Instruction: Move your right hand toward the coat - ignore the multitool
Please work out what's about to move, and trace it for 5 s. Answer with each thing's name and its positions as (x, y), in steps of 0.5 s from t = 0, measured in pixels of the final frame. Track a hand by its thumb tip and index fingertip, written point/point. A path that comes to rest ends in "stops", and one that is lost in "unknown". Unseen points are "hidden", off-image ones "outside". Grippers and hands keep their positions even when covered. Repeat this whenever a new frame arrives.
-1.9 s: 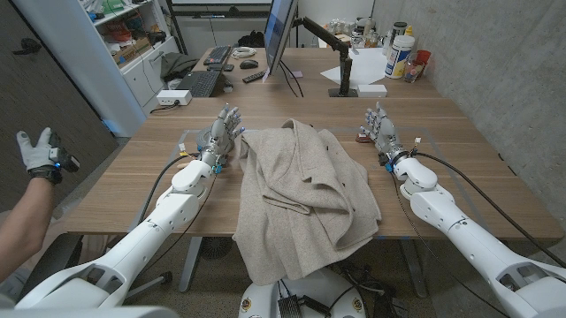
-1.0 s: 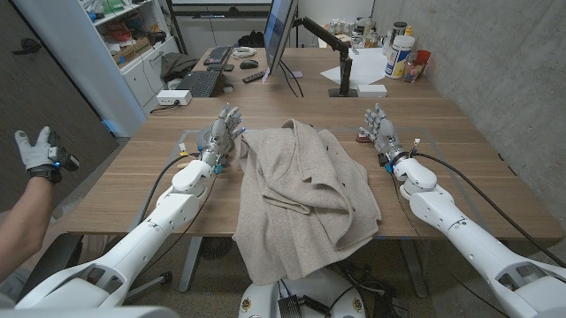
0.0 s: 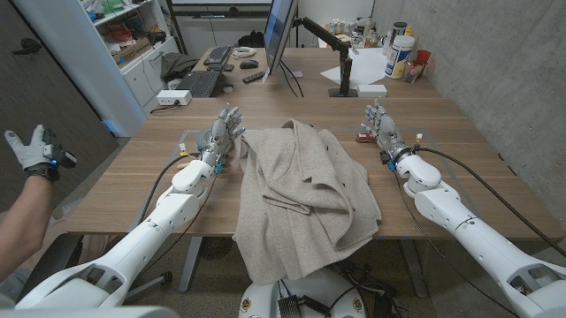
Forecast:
right robot hand: (377, 101)/(368, 106) (377, 100)/(368, 105) (374, 98)/(368, 103) (372, 96)/(366, 100) (374, 94)/(367, 98) (375, 92)/(369, 94) (372, 90)/(367, 90) (368, 89)/(364, 87) (361, 90)/(359, 85) (356, 92)/(356, 84) (351, 95)/(353, 83)
gloved human hand: (8, 133)/(40, 126) (3, 134)/(32, 126) (0, 136)/(26, 125) (0, 138)/(25, 124) (0, 139)/(21, 122) (0, 143)/(13, 122) (0, 146)/(3, 122) (0, 149)/(0, 125) (0, 152)/(0, 128) outside outside

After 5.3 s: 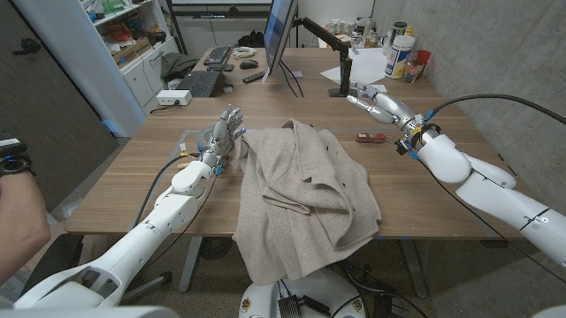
right robot hand: (348, 97)/(350, 82) (341, 102)/(344, 83) (333, 108)/(336, 86) (327, 111)/(329, 88) (321, 115)/(323, 91) (315, 120)/(316, 95) (310, 126)/(310, 100) (307, 131)/(307, 104) (304, 135)/(304, 106) (303, 138)/(301, 109) (301, 140)/(299, 111)

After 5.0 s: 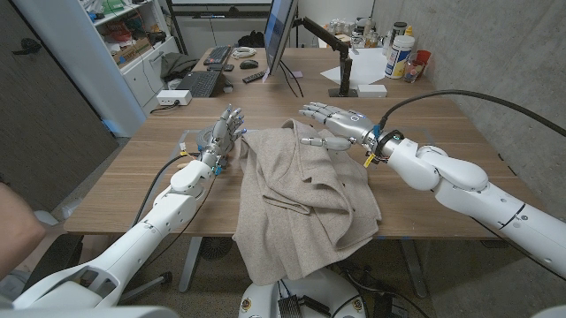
right robot hand: (301, 140)/(299, 111) (298, 145)/(295, 115) (296, 148)/(294, 117) (295, 148)/(293, 119) (295, 149)/(294, 120) (296, 150)/(295, 121) (297, 151)/(296, 121) (298, 151)/(298, 121) (300, 152)/(301, 122) (301, 154)/(303, 124) (302, 156)/(304, 126)

